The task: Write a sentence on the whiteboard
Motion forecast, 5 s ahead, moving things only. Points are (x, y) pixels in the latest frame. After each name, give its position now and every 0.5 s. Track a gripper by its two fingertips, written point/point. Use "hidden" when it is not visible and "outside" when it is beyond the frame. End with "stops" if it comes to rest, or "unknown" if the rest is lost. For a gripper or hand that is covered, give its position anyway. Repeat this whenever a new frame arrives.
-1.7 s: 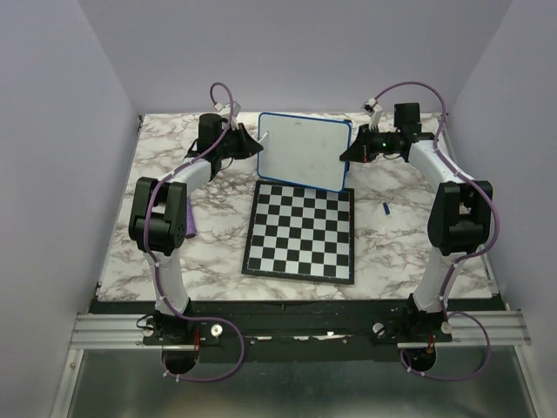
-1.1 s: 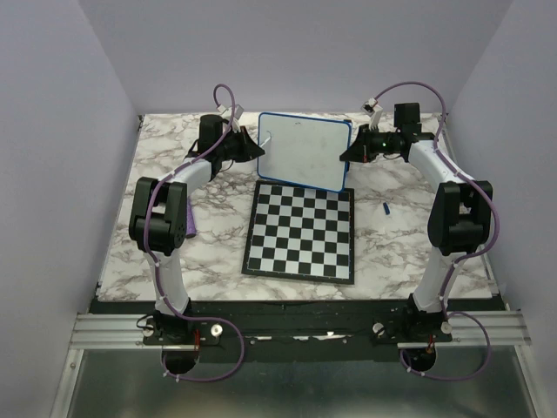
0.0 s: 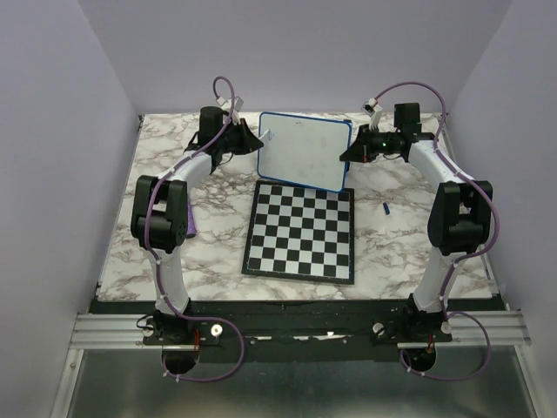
white marker pen: (261, 137) (260, 142) (259, 151) (260, 148) (260, 142) (260, 146) (260, 149) (264, 152) (266, 150) (265, 144) (265, 142)
robot's left gripper: (262, 143)/(262, 143) (262, 145)/(262, 145) (259, 163)/(259, 163) (261, 151)/(261, 151) (261, 148)/(261, 148) (260, 152)/(260, 152) (261, 153)/(261, 153) (264, 159)/(264, 159) (266, 159)/(266, 159) (266, 147)/(266, 147) (266, 147)/(266, 147)

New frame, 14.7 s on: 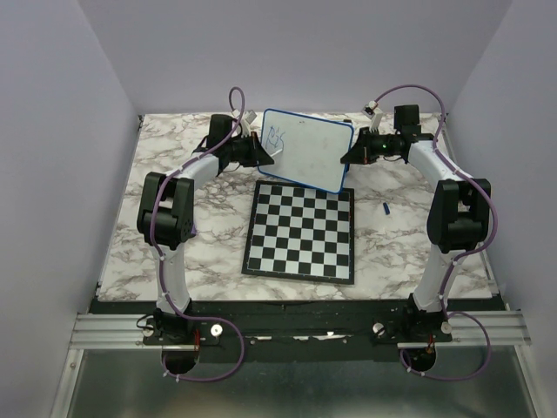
white marker pen: (274, 154) (271, 155) (273, 146) (275, 147) (277, 147) (279, 148) (281, 147) (282, 143) (279, 140) (276, 145) (278, 149)
robot's left gripper: (273, 161)/(273, 161) (270, 161)/(270, 161) (273, 153)/(273, 153) (277, 152)/(277, 152) (277, 154)/(277, 154) (278, 154)/(278, 154) (281, 154)/(281, 154) (283, 148)/(283, 148) (276, 147)/(276, 147) (275, 151)/(275, 151) (277, 156)/(277, 156)

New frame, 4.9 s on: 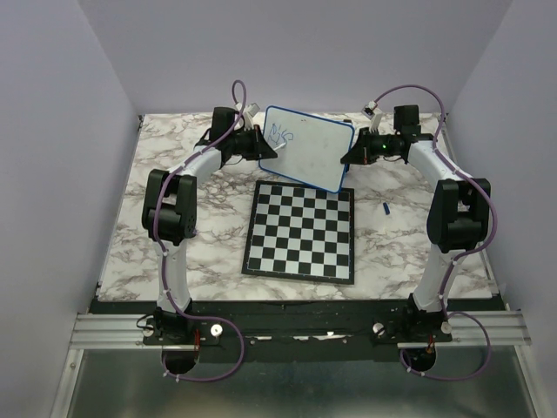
white marker pen: (278, 148) (281, 155) (275, 149) (256, 134) (258, 141) (262, 150) (274, 157) (291, 161) (301, 158) (302, 152) (303, 149)
robot's left gripper: (276, 155)/(276, 155) (279, 161)/(279, 161) (281, 162)/(281, 162) (257, 141)/(257, 141) (256, 152)/(256, 152) (262, 157)/(262, 157) (273, 164)/(273, 164) (291, 168)/(291, 168) (302, 158)/(302, 158) stops

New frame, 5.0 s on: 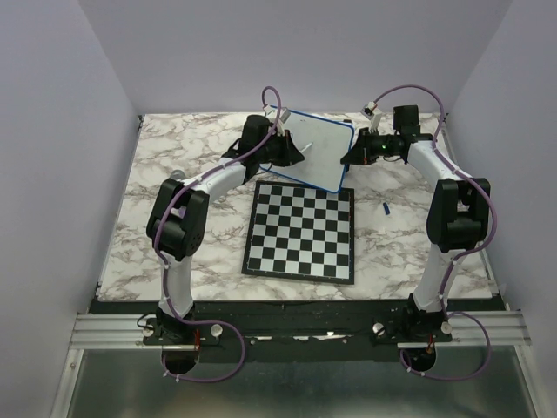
white marker pen: (303, 149) (300, 148) (298, 147) (298, 149) (298, 153) (298, 158) (296, 160) (295, 158) (299, 145) (307, 142) (306, 144)
robot's left gripper: (303, 157)/(303, 157) (301, 155)/(301, 155) (297, 153)/(297, 153) (297, 155)/(297, 155) (298, 160)/(298, 160) (298, 165)/(298, 165) (295, 167)/(295, 167) (293, 166)/(293, 166) (299, 149)/(299, 149) (306, 149)/(306, 149) (305, 151)/(305, 151)

